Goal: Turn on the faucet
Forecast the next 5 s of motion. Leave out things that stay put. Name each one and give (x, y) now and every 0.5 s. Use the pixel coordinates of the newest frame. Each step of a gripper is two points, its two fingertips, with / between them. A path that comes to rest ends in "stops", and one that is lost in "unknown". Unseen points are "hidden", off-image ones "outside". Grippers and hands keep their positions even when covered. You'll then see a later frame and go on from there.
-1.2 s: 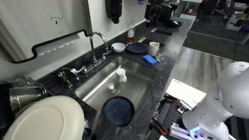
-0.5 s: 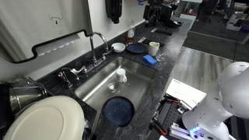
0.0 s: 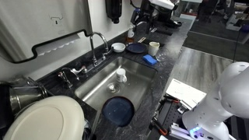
gripper: (146, 33)/(134, 32) (133, 37)/(120, 32) (129, 37)/(117, 30) (129, 38)/(117, 31) (126, 43)/(115, 37) (122, 46)/(113, 39) (118, 47)/(110, 41) (117, 49)/(110, 43) (118, 51)/(111, 46) (121, 53)/(114, 49) (127, 55)/(118, 53)

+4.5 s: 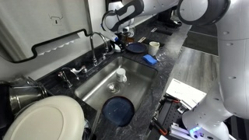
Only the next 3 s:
gripper: (122, 53)/(115, 49) (127, 55)/(118, 53) (126, 53)/(117, 51) (124, 49)/(115, 46) (123, 51)/(115, 47) (123, 54)/(114, 51) (124, 56)/(114, 53)

